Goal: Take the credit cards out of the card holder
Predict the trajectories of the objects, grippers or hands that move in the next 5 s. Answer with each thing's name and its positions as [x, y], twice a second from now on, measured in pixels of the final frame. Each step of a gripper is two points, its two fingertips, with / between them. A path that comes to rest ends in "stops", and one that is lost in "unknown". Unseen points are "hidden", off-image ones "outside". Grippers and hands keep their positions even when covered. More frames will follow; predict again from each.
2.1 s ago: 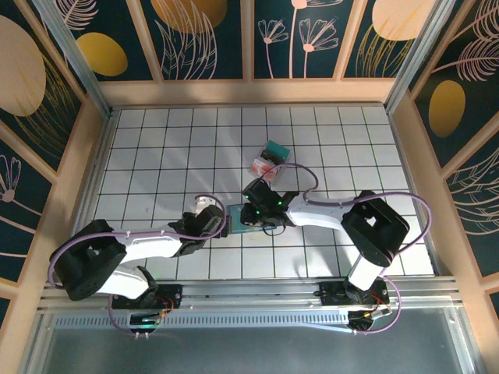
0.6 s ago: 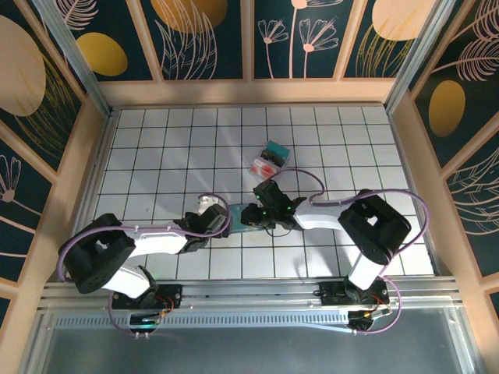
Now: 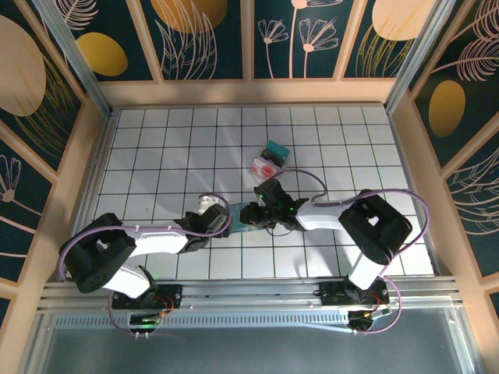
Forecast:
teal credit card: [240, 217] [240, 217] [240, 217] [242, 216] [244, 214] [246, 213] [249, 211] [250, 211] [251, 210] [253, 210] [257, 210]
robot's left gripper: [199, 216]/[225, 220] [199, 216]/[225, 219] [199, 216]/[225, 219] [199, 215]/[225, 218] [199, 215]/[225, 217] [199, 215]/[225, 217] [202, 208]/[229, 210] [209, 203]/[235, 208] stops
robot's right gripper: [241, 219]/[246, 220] [239, 219]/[246, 221] [240, 221]/[244, 222] [241, 220]/[242, 221] [241, 217]/[242, 217] [248, 216]/[249, 216] [252, 216]/[252, 216] [252, 216]/[252, 216] [249, 213]/[251, 214] [252, 213]/[253, 213] [257, 212]/[257, 212]

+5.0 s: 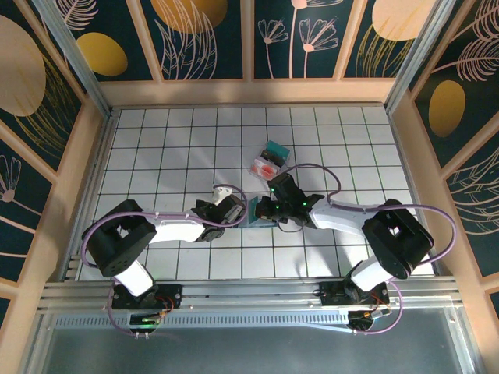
teal credit card: [257, 210] [257, 210] [256, 212] [257, 209] [263, 191] [275, 163] [282, 141] [279, 137] [276, 141] [276, 144] [275, 146]
robot's left gripper: [206, 204]/[232, 209] [211, 201]/[238, 206] [212, 207]/[238, 212] [212, 207]/[238, 212] [205, 206]/[232, 210] [205, 198]/[233, 200] [204, 194]/[232, 194] [202, 192]/[230, 191] stops
robot's right gripper: [257, 212]/[257, 212] [259, 214]/[259, 214] [254, 212]/[258, 213] [255, 211]/[255, 211] [261, 204]/[262, 204] [278, 166]/[278, 166] [286, 144]/[286, 144] [281, 139]/[281, 139] [281, 145]/[281, 145] stops

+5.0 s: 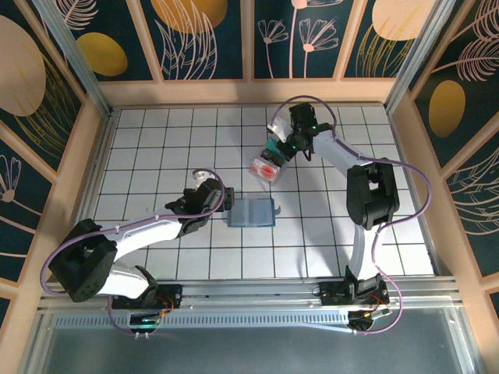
robot's left gripper: [199, 191]/[226, 190] [198, 190]/[226, 190] [198, 190]/[225, 189] [197, 190]/[225, 190] [197, 190]/[225, 189] [196, 189]/[224, 188] [199, 194]/[226, 197] [207, 202]/[232, 209] [203, 204]/[229, 207] [199, 204]/[225, 207] [199, 191]/[227, 192]
robot's right gripper: [280, 147]/[280, 147] [280, 151]/[280, 151] [280, 152]/[280, 151] [279, 155]/[281, 152] [279, 154]/[282, 151] [283, 144]/[291, 138] [296, 152]/[306, 148] [298, 166]/[310, 165] [304, 171]/[317, 172] [310, 167]/[326, 169] [317, 163]/[340, 168]

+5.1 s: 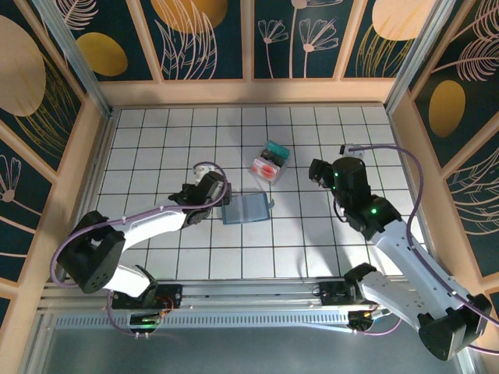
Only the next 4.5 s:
robot's left gripper: [195, 187]/[223, 187] [154, 182]/[182, 174] [125, 183]/[153, 172] [123, 182]/[152, 174] [134, 178]/[162, 175] [135, 166]/[162, 165] stops
robot's right gripper: [318, 162]/[342, 168] [326, 167]/[353, 175] [333, 169]/[363, 176] [356, 171]/[384, 181] [363, 170]/[391, 181] [362, 171]/[391, 181] [354, 175]/[381, 183] [349, 175]/[376, 179] [342, 176]/[367, 178] [332, 169]/[357, 168]

